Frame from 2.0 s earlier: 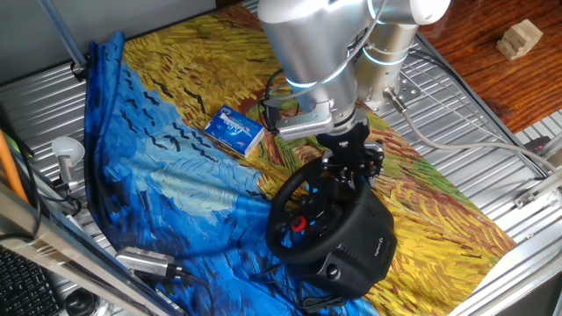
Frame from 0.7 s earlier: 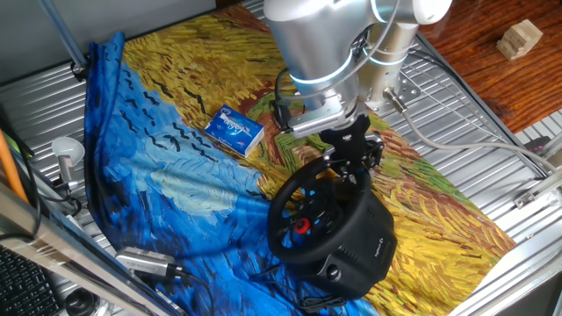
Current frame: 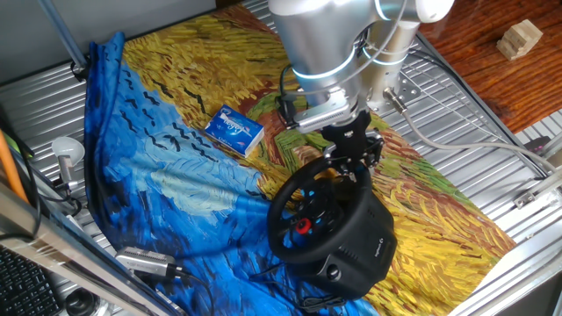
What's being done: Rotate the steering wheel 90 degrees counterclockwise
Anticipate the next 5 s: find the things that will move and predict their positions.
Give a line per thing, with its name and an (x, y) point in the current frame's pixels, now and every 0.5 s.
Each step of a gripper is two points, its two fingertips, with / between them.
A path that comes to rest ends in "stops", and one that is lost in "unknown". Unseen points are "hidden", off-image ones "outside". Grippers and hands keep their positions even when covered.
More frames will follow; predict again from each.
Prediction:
gripper: (368, 172)/(357, 176) (367, 170)/(356, 174) (366, 169)/(356, 173) (365, 167)/(355, 172) (364, 165)/(355, 170) (363, 166)/(354, 170) (362, 164)/(353, 170) (360, 165)/(351, 170) stops

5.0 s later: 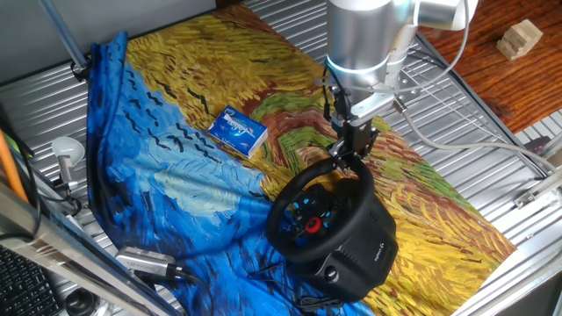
gripper: (356, 166)/(348, 171) (355, 166)/(347, 171) (354, 167)/(346, 172) (353, 168)/(345, 173) (352, 169)/(344, 174) (351, 169)/(343, 175) (349, 170)/(342, 176) (348, 171)/(341, 177) (347, 171)/(341, 177) (348, 171)/(338, 180) (350, 169)/(335, 182)

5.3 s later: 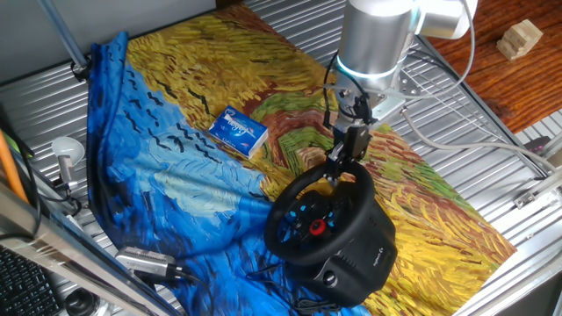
gripper: (351, 169)/(335, 182) (352, 169)/(335, 182) (353, 168)/(336, 182) (358, 164)/(339, 177) (363, 167)/(340, 180) (363, 177)/(345, 184) (360, 181)/(349, 184) (354, 182)/(354, 182) (353, 181)/(353, 181) (353, 182)/(353, 182) (362, 191)/(362, 191)

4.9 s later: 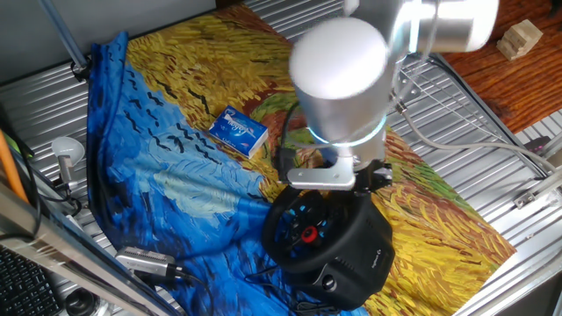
gripper: (361, 191)/(361, 191) (370, 187)/(363, 187) (381, 188)/(355, 189) (382, 193)/(352, 193) (376, 196)/(357, 195) (381, 197)/(352, 196) (376, 198)/(353, 197) (371, 193)/(356, 194) (371, 192)/(356, 193) (368, 186)/(354, 187) (367, 183)/(353, 185)

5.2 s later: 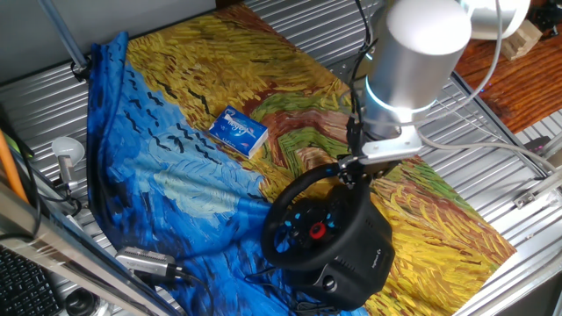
gripper: (366, 181)/(353, 184) (366, 181)/(352, 184) (365, 181)/(352, 184) (371, 179)/(347, 184) (376, 175)/(350, 180) (374, 163)/(347, 168) (354, 150)/(334, 152) (313, 139)/(304, 139) (291, 139)/(283, 139) (284, 140)/(275, 140) (279, 138)/(279, 138)

